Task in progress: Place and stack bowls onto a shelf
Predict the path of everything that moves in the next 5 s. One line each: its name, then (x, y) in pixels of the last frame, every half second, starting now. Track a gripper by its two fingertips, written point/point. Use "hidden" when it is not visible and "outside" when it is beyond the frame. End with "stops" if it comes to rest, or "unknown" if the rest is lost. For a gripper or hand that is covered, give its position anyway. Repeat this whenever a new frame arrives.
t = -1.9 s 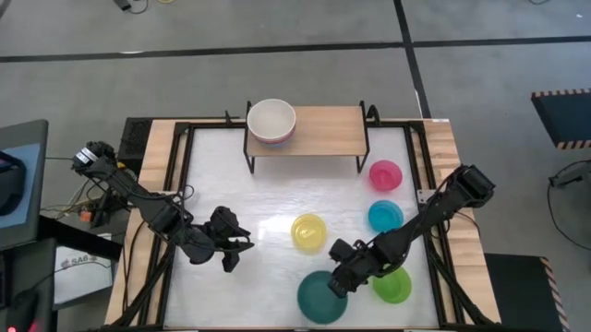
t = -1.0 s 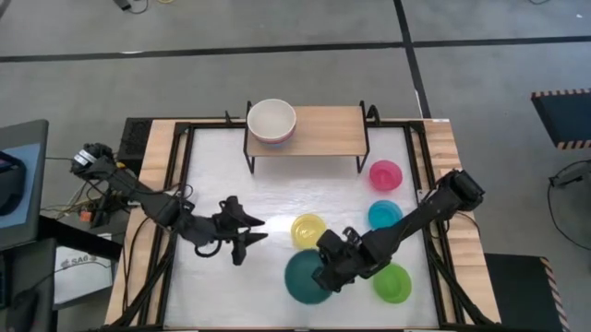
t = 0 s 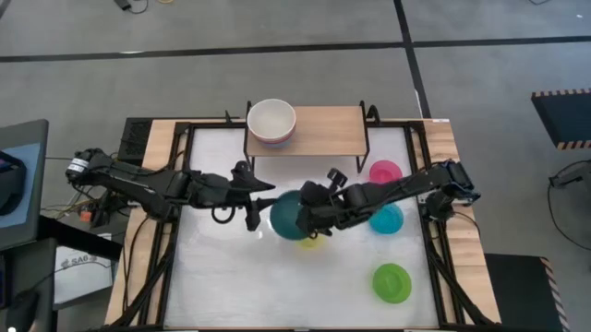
large teal bowl: (293, 215) (291, 205) (287, 200) (283, 172) (278, 144) (273, 116) (271, 120) stops
robot's left gripper: (276, 187)/(279, 199) (277, 184)/(282, 196) (277, 180)/(277, 180) (260, 133)/(260, 133) (251, 98)/(251, 98) (261, 104)/(261, 104) (258, 105)/(264, 108) (250, 91)/(259, 98) (249, 87)/(257, 94) (240, 75)/(249, 83) (245, 88)/(253, 96)
robot's right gripper: (307, 191)/(308, 191) (302, 180)/(302, 179) (297, 181)/(299, 177) (318, 153)/(325, 138) (346, 161)/(355, 151) (359, 175)/(369, 169) (367, 183)/(378, 178) (375, 187)/(386, 183) (382, 185)/(393, 182) (393, 183)/(405, 185) (398, 175)/(406, 177)

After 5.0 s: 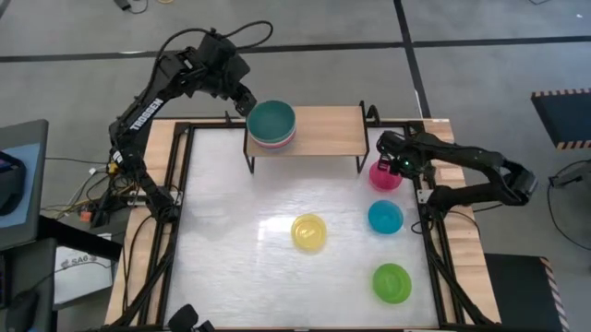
small bright pink bowl: (385, 175) (382, 173) (385, 161) (384, 138) (354, 129) (338, 129) stops
robot's left gripper: (245, 88)/(253, 96) (248, 91)/(254, 100) (248, 90)/(255, 100) (247, 98)/(254, 107) (257, 104)/(263, 114) (269, 125)/(272, 138) (272, 160)/(273, 172) (277, 155)/(279, 166) (271, 151)/(275, 161) (265, 142)/(270, 153) (267, 144)/(272, 154)
robot's right gripper: (398, 175)/(406, 177) (395, 179)/(398, 179) (405, 165)/(405, 165) (406, 133)/(406, 133) (362, 118)/(363, 118) (350, 130)/(353, 130) (352, 127)/(360, 126) (373, 180)/(382, 177) (387, 209)/(396, 205) (395, 208)/(403, 205) (395, 208)/(397, 207)

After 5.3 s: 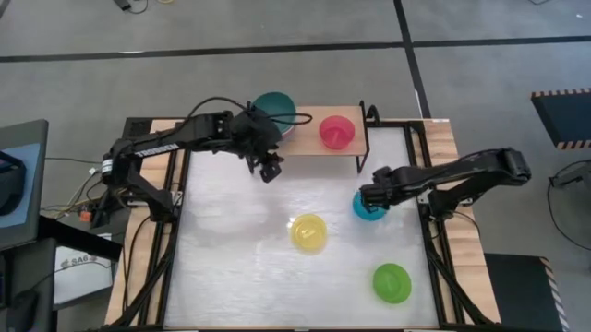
small translucent blue bowl: (370, 204) (341, 171) (329, 163) (327, 155) (336, 132) (338, 124) (338, 128) (337, 131) (337, 133) stops
robot's left gripper: (279, 148)/(284, 158) (312, 152)/(316, 163) (317, 142)/(322, 154) (322, 143)/(322, 144) (328, 107)/(328, 107) (328, 108)/(328, 108) (328, 109)/(328, 109) (330, 114)/(332, 116) (320, 98)/(327, 105) (294, 99)/(300, 106) (282, 116)/(288, 123)
robot's right gripper: (386, 197)/(387, 197) (357, 161)/(358, 161) (344, 152)/(344, 152) (341, 150)/(342, 148) (357, 132)/(364, 127) (371, 129)/(379, 124) (371, 129)/(379, 125) (371, 131)/(379, 126) (364, 129)/(372, 125) (335, 117)/(338, 115) (333, 126)/(335, 125)

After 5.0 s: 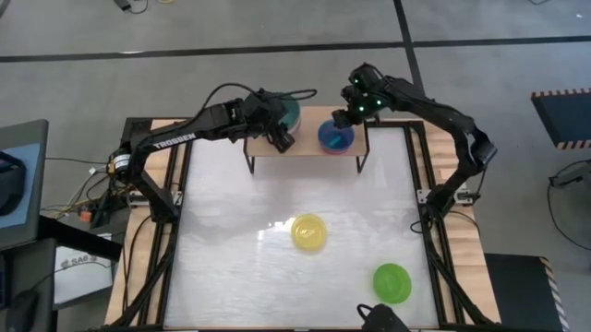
large teal bowl: (276, 113) (279, 119) (280, 123) (279, 135) (283, 119) (288, 120) (291, 128) (283, 120) (277, 114) stops
small bright pink bowl: (336, 137) (336, 137) (336, 137) (331, 123) stops
small translucent blue bowl: (336, 136) (336, 136) (336, 136) (331, 120) stops
large white bowl: (277, 116) (280, 121) (281, 125) (281, 133) (284, 121) (289, 123) (291, 131) (283, 123) (277, 118) stops
large pale pink bowl: (277, 120) (280, 124) (282, 126) (282, 132) (285, 124) (289, 127) (291, 134) (283, 126) (277, 122) stops
large pale blue bowl: (277, 124) (280, 126) (282, 128) (283, 131) (286, 128) (290, 132) (291, 136) (283, 130) (277, 125) stops
robot's left gripper: (282, 116)/(288, 123) (286, 127)/(290, 135) (276, 130)/(280, 138) (275, 119)/(280, 127) (272, 99)/(278, 105) (279, 105)/(284, 112) (277, 107)/(282, 114) (267, 100)/(272, 107) (255, 114)/(260, 121) (260, 143)/(265, 150) (284, 186)/(286, 195)
robot's right gripper: (333, 126)/(335, 125) (342, 137)/(345, 135) (337, 164)/(340, 162) (336, 142)/(337, 141) (329, 150)/(330, 149) (321, 139)/(323, 138) (309, 163)/(310, 162) (289, 150)/(290, 149) (288, 149)/(289, 147) (319, 184)/(321, 182) (361, 220)/(363, 217)

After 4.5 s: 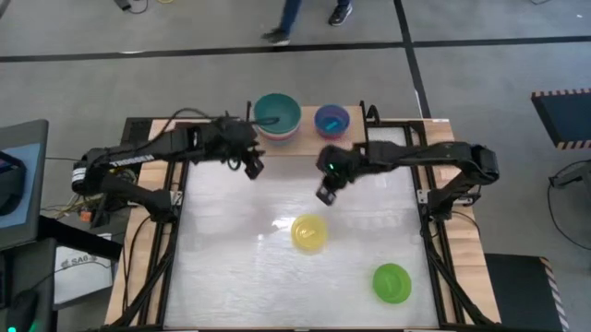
small translucent green bowl: (392, 283) (392, 283) (392, 283) (392, 282) (373, 246) (351, 201) (334, 169) (328, 161) (325, 145) (321, 104) (326, 109)
robot's left gripper: (260, 143)/(265, 150) (284, 186)/(286, 195) (302, 207)/(302, 216) (315, 209)/(315, 218) (319, 198)/(319, 204) (320, 180)/(322, 189) (317, 157)/(322, 167) (314, 152)/(314, 152) (314, 124)/(315, 124) (308, 91)/(308, 91) (313, 92)/(313, 92)
robot's right gripper: (319, 184)/(321, 182) (361, 220)/(363, 217) (387, 265)/(390, 255) (392, 267)/(394, 261) (380, 252)/(381, 252) (353, 196)/(354, 196) (345, 159)/(345, 158) (338, 156)/(341, 154) (344, 134)/(352, 126) (349, 118)/(358, 112) (340, 104)/(348, 96)

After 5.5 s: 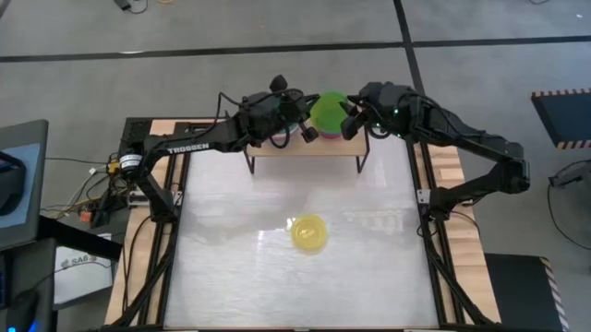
robot's left gripper: (319, 95)/(319, 95) (324, 95)/(324, 95) (326, 91)/(326, 91) (315, 83)/(322, 93) (302, 82)/(310, 95) (296, 90)/(303, 103) (289, 92)/(296, 105) (295, 103)/(302, 117) (296, 137)/(301, 151) (288, 163)/(295, 176) (289, 199)/(295, 209)
robot's right gripper: (340, 103)/(347, 97) (344, 99)/(349, 96) (350, 92)/(351, 91) (349, 90)/(350, 90) (348, 100)/(349, 100) (343, 112)/(345, 112) (342, 105)/(344, 105) (339, 110)/(343, 109) (336, 114)/(349, 111) (336, 183)/(347, 175) (348, 195)/(360, 188)

